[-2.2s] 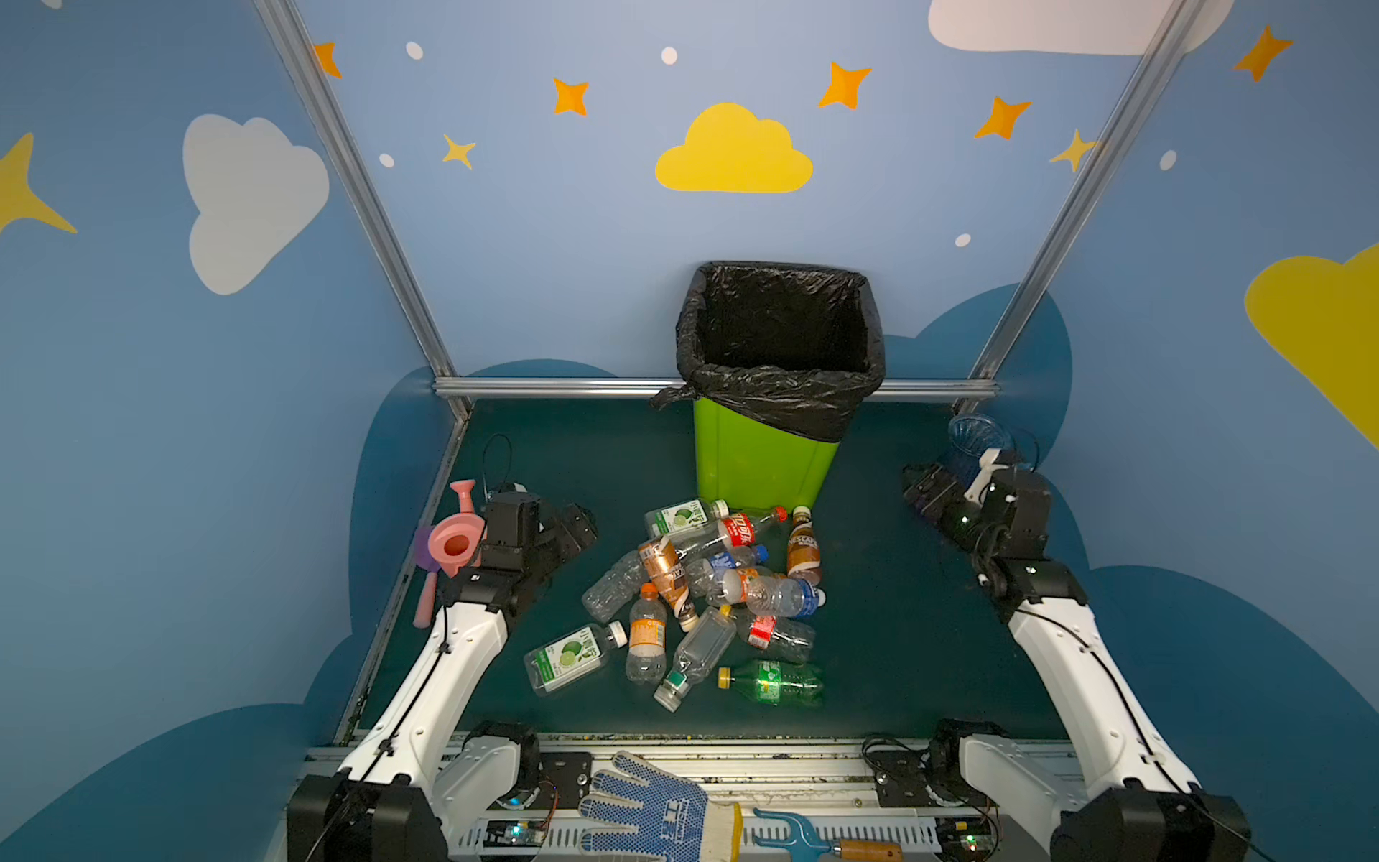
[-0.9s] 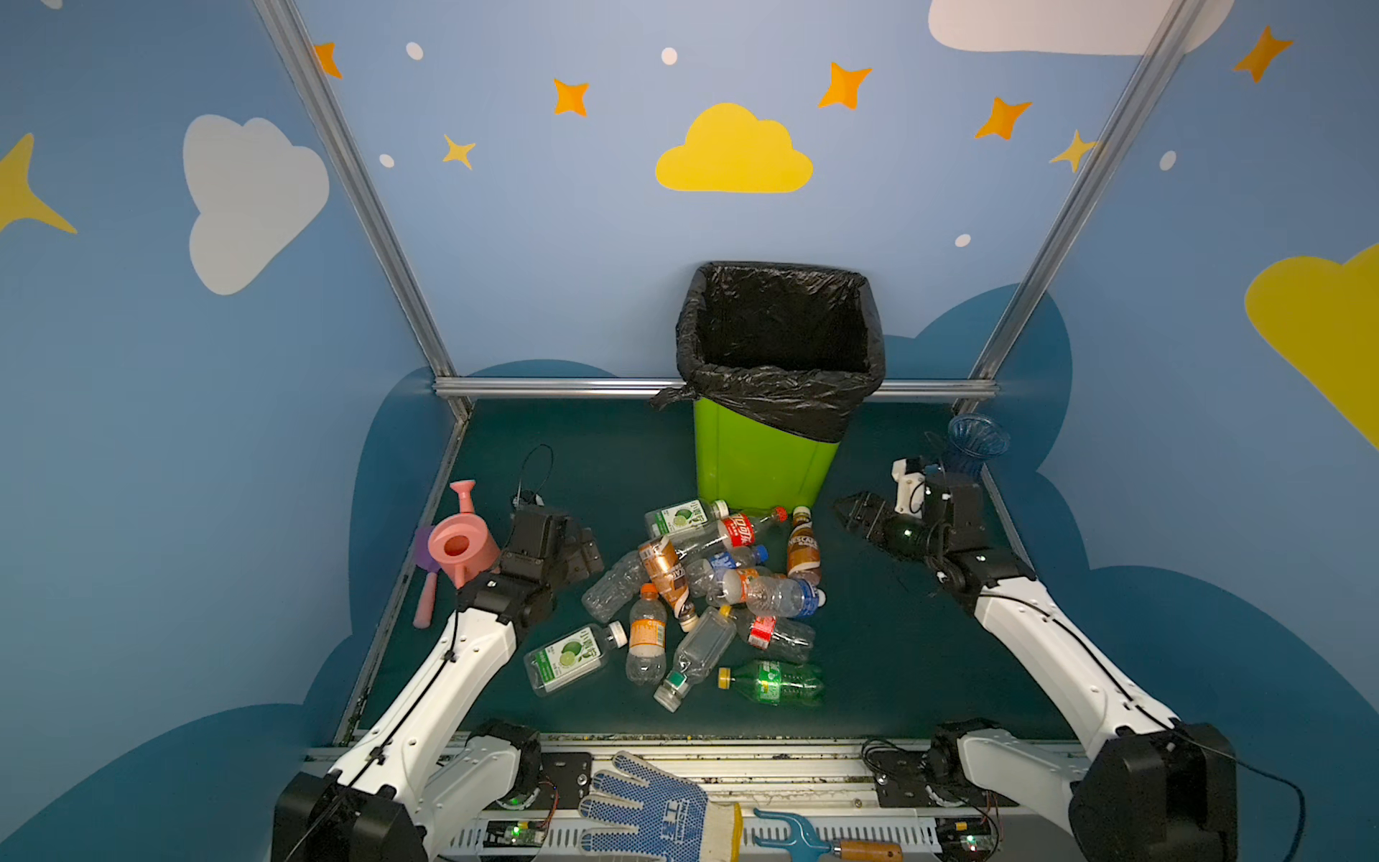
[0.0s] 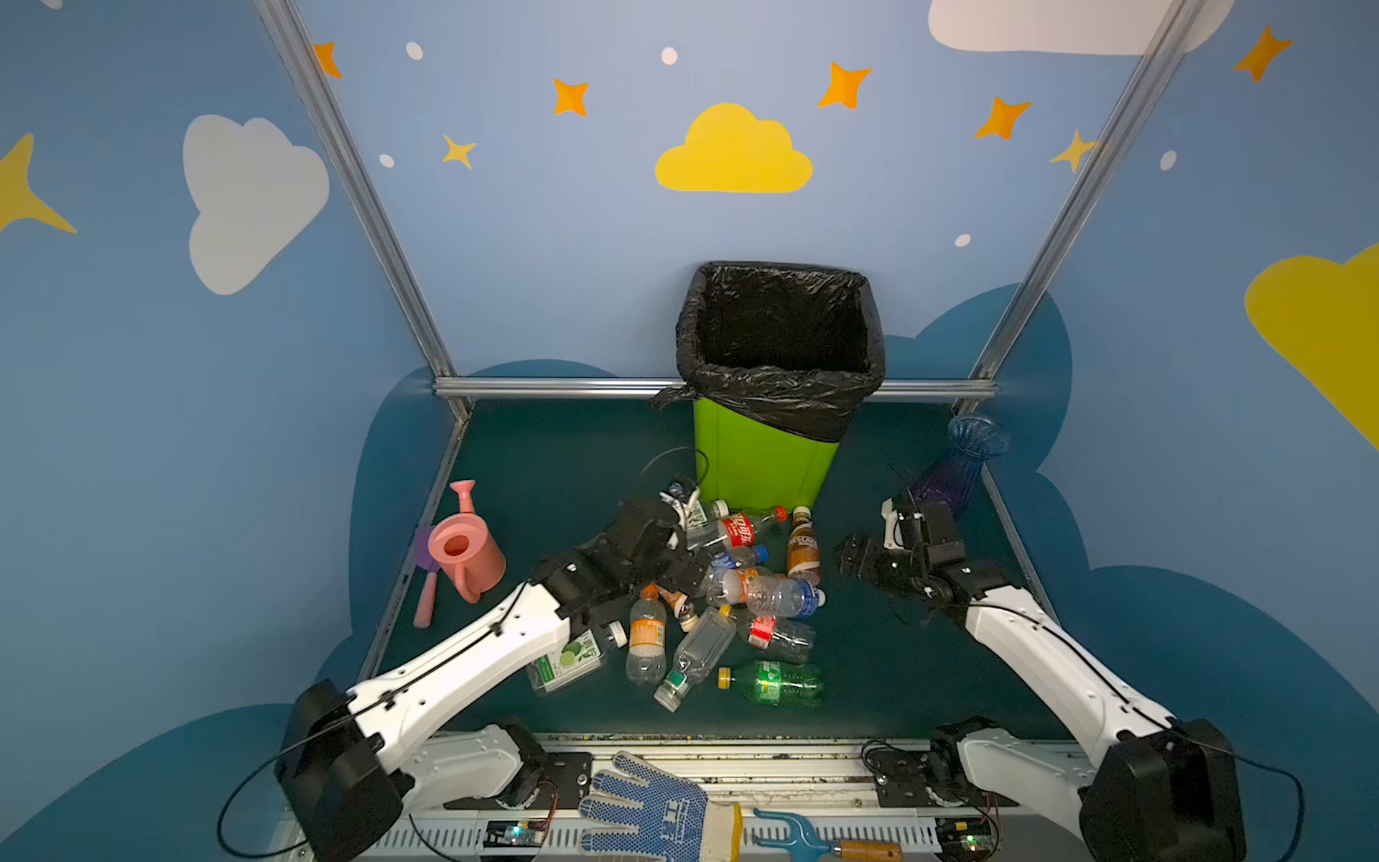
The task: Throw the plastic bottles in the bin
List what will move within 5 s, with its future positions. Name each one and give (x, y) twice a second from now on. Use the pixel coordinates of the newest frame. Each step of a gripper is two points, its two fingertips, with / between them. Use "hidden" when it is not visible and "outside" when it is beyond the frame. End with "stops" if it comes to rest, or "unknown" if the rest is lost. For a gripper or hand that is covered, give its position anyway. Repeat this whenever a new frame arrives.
blue-label bottle with white cap: (780, 595) (780, 595) (780, 595) (781, 595) (786, 593) (781, 543) (692, 341) (741, 239) (793, 334) hidden hidden
left gripper: (707, 554)/(698, 586) (739, 563)/(730, 596) (771, 572)/(763, 606) (797, 580)/(789, 614) (797, 578)/(791, 610) (774, 529)/(788, 557) (670, 355)/(702, 379) (702, 259)/(743, 272) (686, 344)/(727, 368) (635, 502)/(646, 537) (655, 537)/(657, 571)
right gripper: (834, 565)/(849, 537) (847, 569)/(864, 542) (860, 574)/(880, 547) (871, 578)/(892, 552) (873, 579)/(894, 554) (874, 576)/(895, 550) (880, 564)/(899, 538) (882, 563)/(904, 537) (884, 564)/(906, 538) (877, 560)/(899, 537) (866, 556)/(892, 537)

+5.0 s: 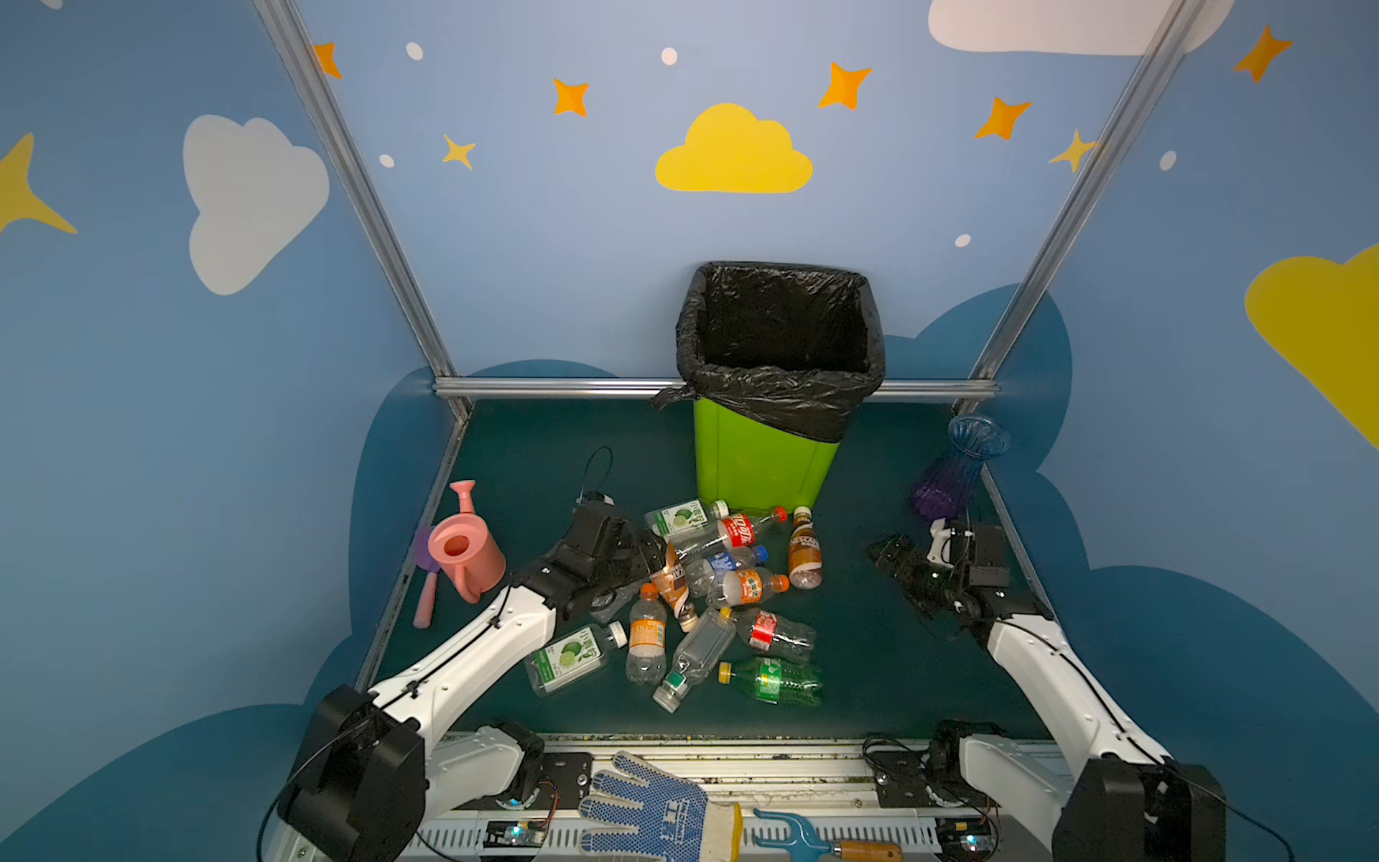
brown coffee bottle: (668, 580) (668, 580) (669, 580) (672, 582) (664, 559) (625, 431) (612, 222) hidden hidden hidden hidden
left gripper: (655, 537)/(657, 571) (664, 542)/(659, 576) (674, 547)/(661, 577) (678, 554)/(659, 575) (667, 532)/(650, 554) (620, 411)/(618, 438) (582, 215)/(618, 203) (700, 337)/(749, 325) (584, 415)/(621, 405) (579, 479)/(605, 502) (587, 483)/(610, 509)
right gripper: (866, 556)/(892, 537) (868, 554)/(894, 535) (871, 554)/(897, 534) (876, 556)/(899, 535) (880, 557)/(903, 536) (882, 553)/(906, 531) (888, 545)/(914, 524) (883, 552)/(909, 528) (845, 549)/(871, 526) (806, 542)/(825, 514) (805, 554)/(815, 527)

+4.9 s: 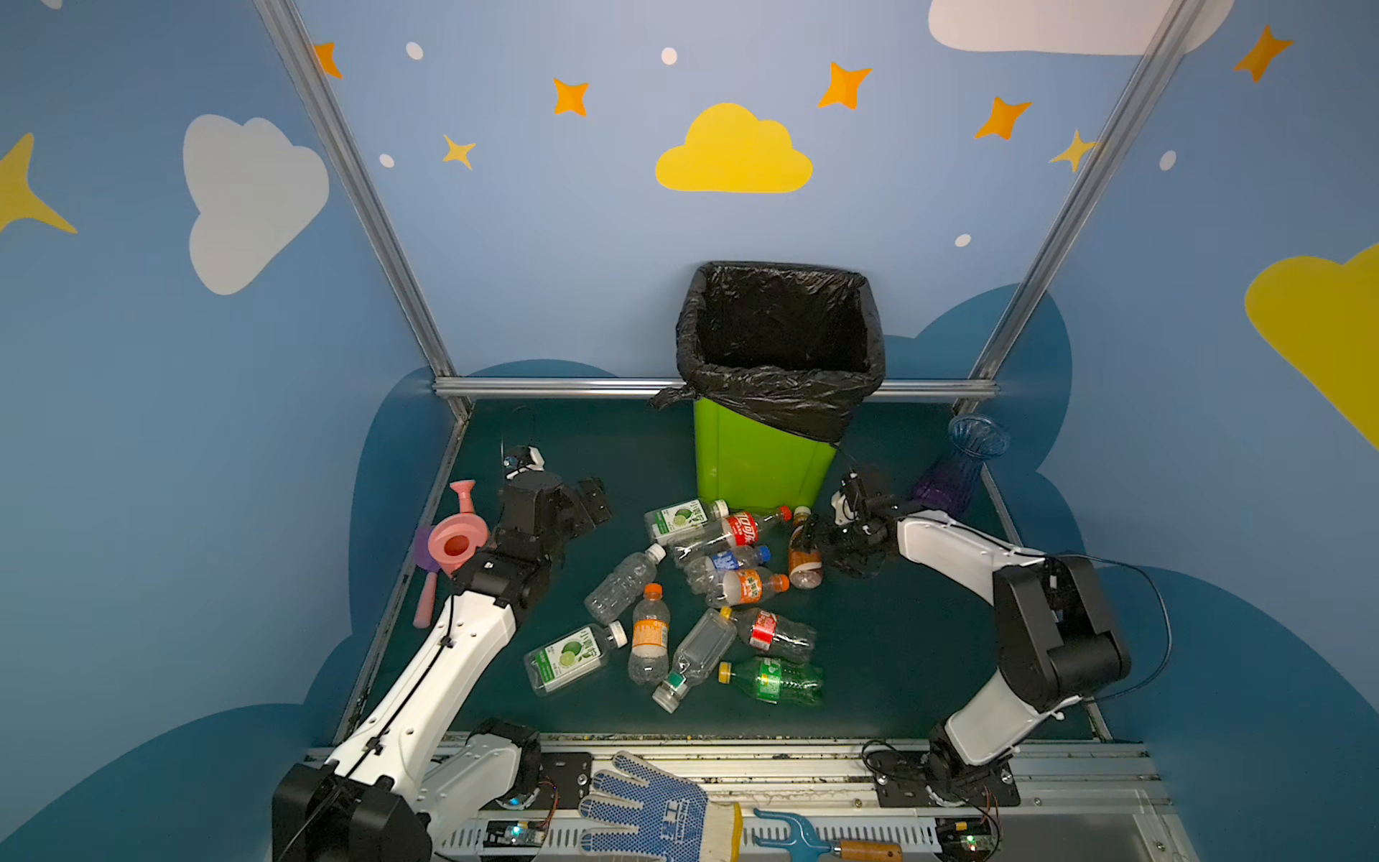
brown coffee bottle: (804, 550) (810, 550) (836, 515) (919, 307) hidden hidden hidden hidden hidden hidden hidden
left gripper: (586, 483)/(610, 509) (589, 484)/(611, 512) (590, 487)/(612, 517) (592, 493)/(610, 525) (601, 503)/(618, 536) (614, 516)/(631, 550) (624, 531)/(643, 564) (620, 555)/(647, 580) (618, 563)/(649, 585) (614, 562)/(647, 580) (600, 562)/(634, 576)
right gripper: (806, 554)/(814, 526) (801, 555)/(818, 530) (821, 522)/(845, 502) (892, 320)/(928, 313) (912, 306)/(950, 299) (899, 417)/(931, 402) (889, 506)/(917, 485) (893, 505)/(922, 483) (897, 506)/(928, 484) (904, 510)/(935, 489) (909, 515)/(937, 493)

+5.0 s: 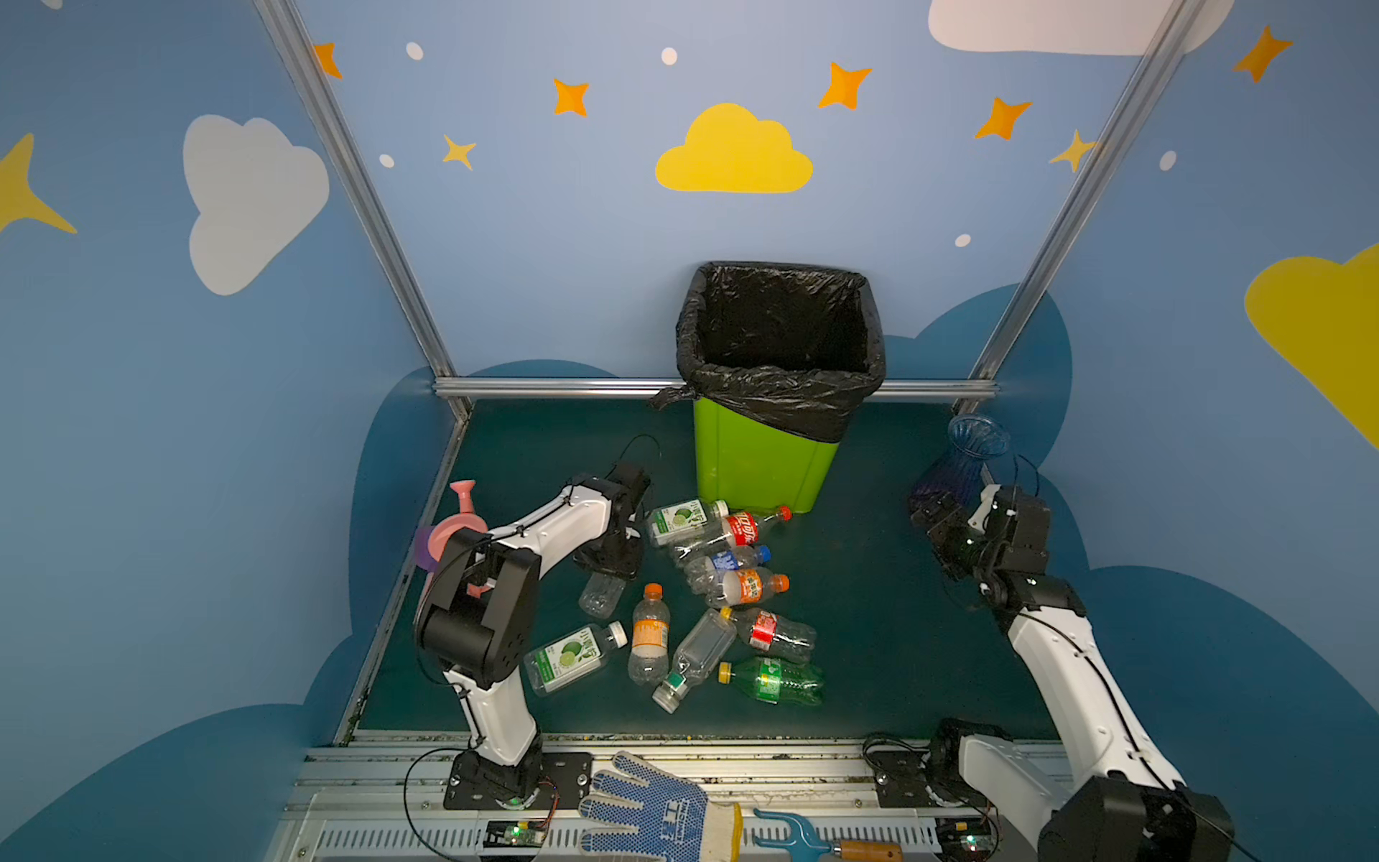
clear unlabelled bottle with white cap: (612, 575) (612, 575) (575, 478) (536, 310) (754, 306) hidden hidden hidden hidden hidden hidden
left gripper: (599, 562)/(634, 575) (599, 562)/(634, 575) (557, 473)/(597, 474) (516, 318)/(560, 304) (730, 315)/(769, 321) (597, 297)/(670, 304) (561, 445)/(589, 453) (534, 459)/(560, 485) (517, 452)/(541, 483) stops
right gripper: (909, 515)/(937, 493) (911, 517)/(940, 496) (921, 519)/(950, 499) (931, 520)/(962, 501) (933, 528)/(965, 509) (929, 534)/(961, 515) (863, 522)/(892, 501) (706, 514)/(740, 498) (593, 640)/(618, 628) (583, 681)/(584, 642) (583, 678)/(574, 640)

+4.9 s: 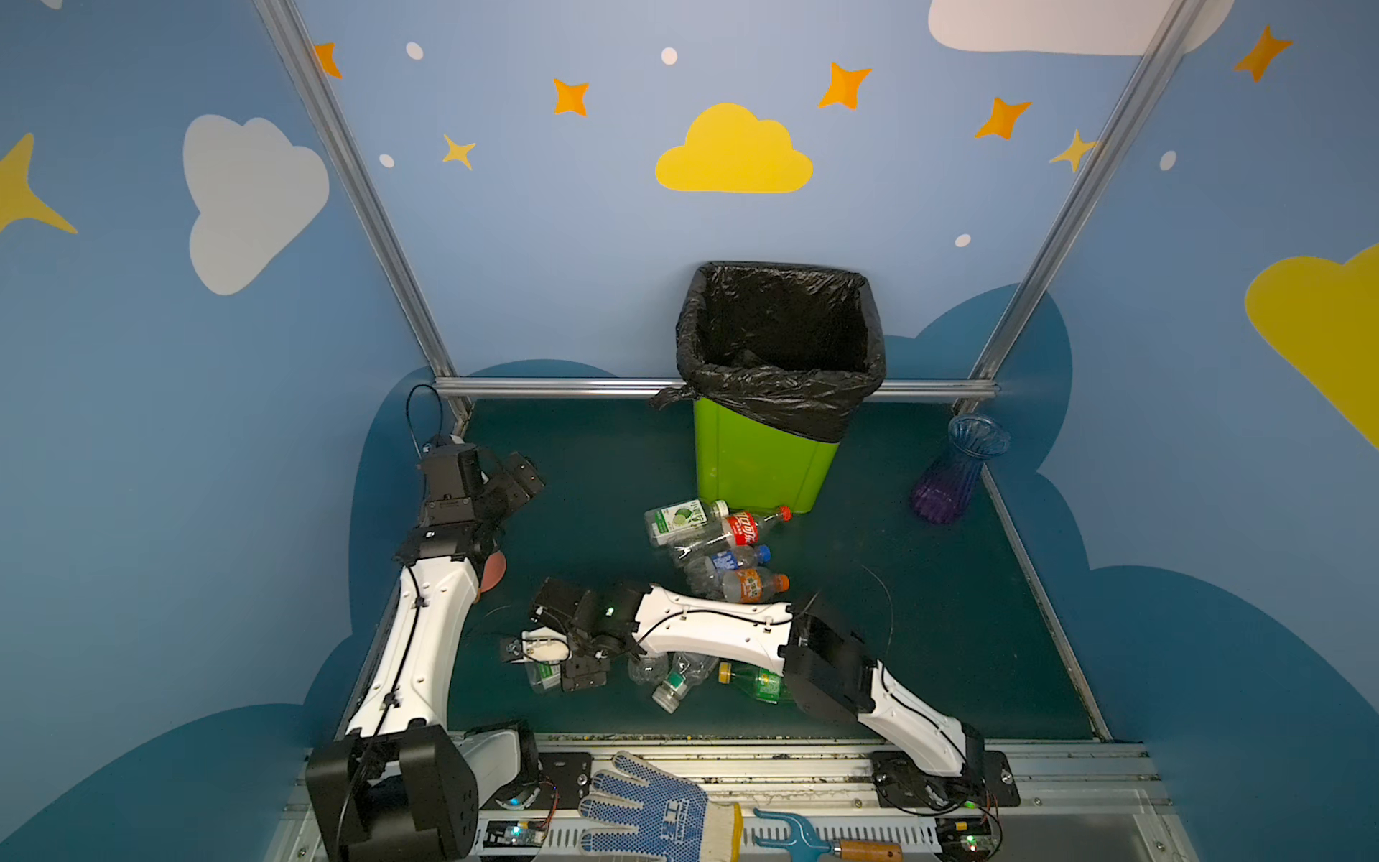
square bottle with lime label: (573, 659) (576, 650) (579, 641) (582, 631) (615, 506) (796, 357) (822, 312) hidden hidden hidden hidden
left gripper: (521, 455)/(543, 485) (519, 455)/(541, 486) (516, 455)/(539, 486) (513, 455)/(537, 487) (491, 459)/(518, 490) (505, 463)/(531, 493) (551, 471)/(572, 502) (590, 492)/(604, 524) (625, 519)/(629, 562) (656, 561)/(657, 601) (658, 593)/(671, 621)
right gripper: (582, 681)/(573, 642) (585, 671)/(577, 633) (587, 661)/(582, 624) (590, 651)/(586, 614) (621, 537)/(633, 496) (770, 385)/(838, 339) (802, 330)/(859, 305) (862, 300)/(928, 288) (892, 453)/(905, 414) (880, 530)/(897, 498) (875, 559)/(895, 532)

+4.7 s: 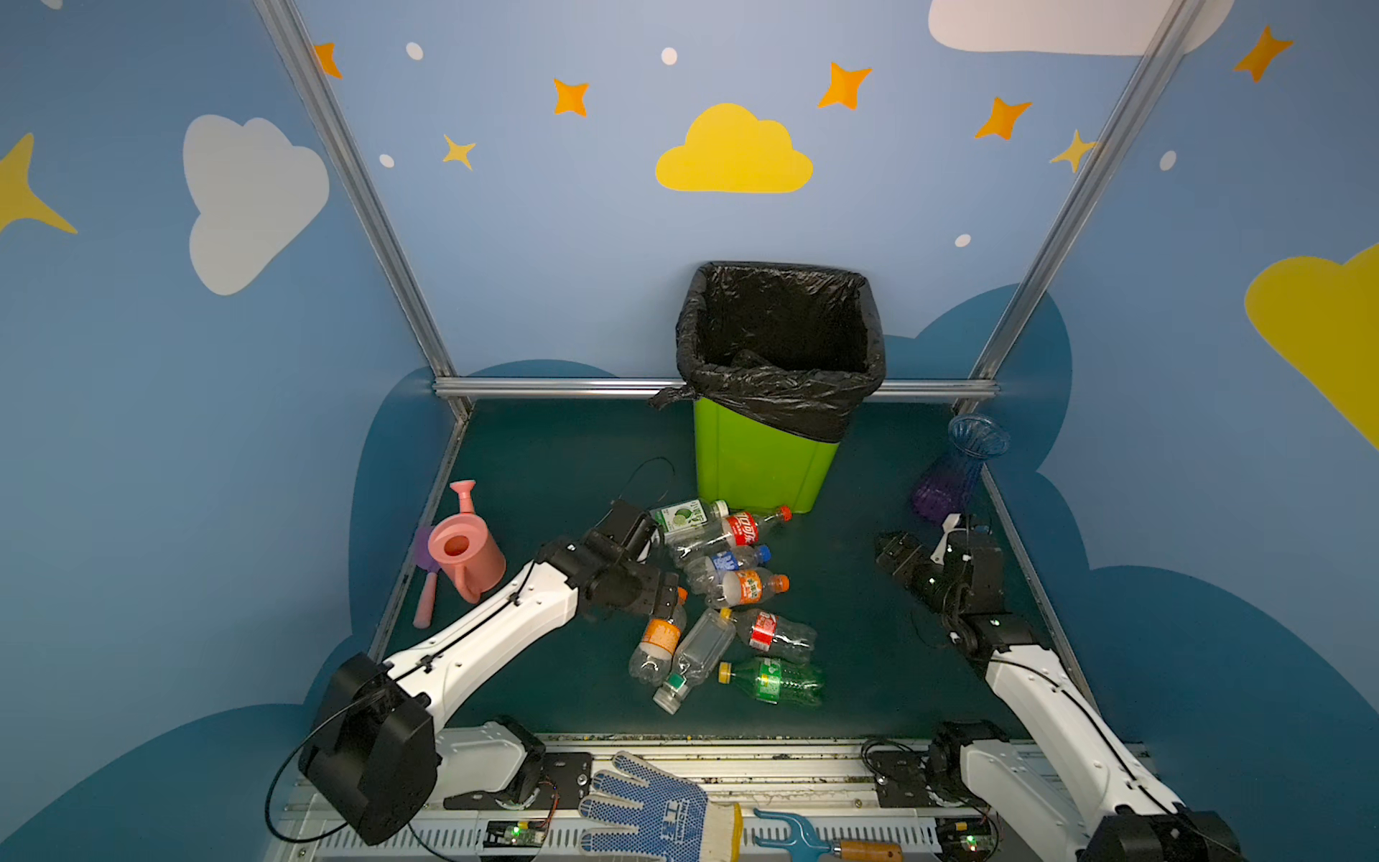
orange-label bottle with orange cap: (659, 636) (655, 636) (646, 632) (632, 625) (636, 625) (603, 501) (568, 295) hidden hidden hidden hidden
left gripper: (668, 578)/(668, 616) (651, 603)/(672, 623) (634, 616)/(669, 626) (618, 616)/(657, 625) (616, 616)/(655, 623) (587, 496)/(623, 494) (553, 304)/(591, 282) (579, 256)/(637, 246) (605, 322)/(673, 337) (688, 530)/(689, 571) (706, 621)/(709, 658)
right gripper: (875, 560)/(894, 532) (875, 559)/(896, 532) (876, 557)/(897, 532) (877, 556)/(899, 530) (877, 556)/(899, 530) (880, 552)/(902, 527) (905, 550)/(932, 525) (912, 554)/(942, 528) (905, 551)/(935, 526) (898, 540)/(926, 517) (895, 537)/(923, 515)

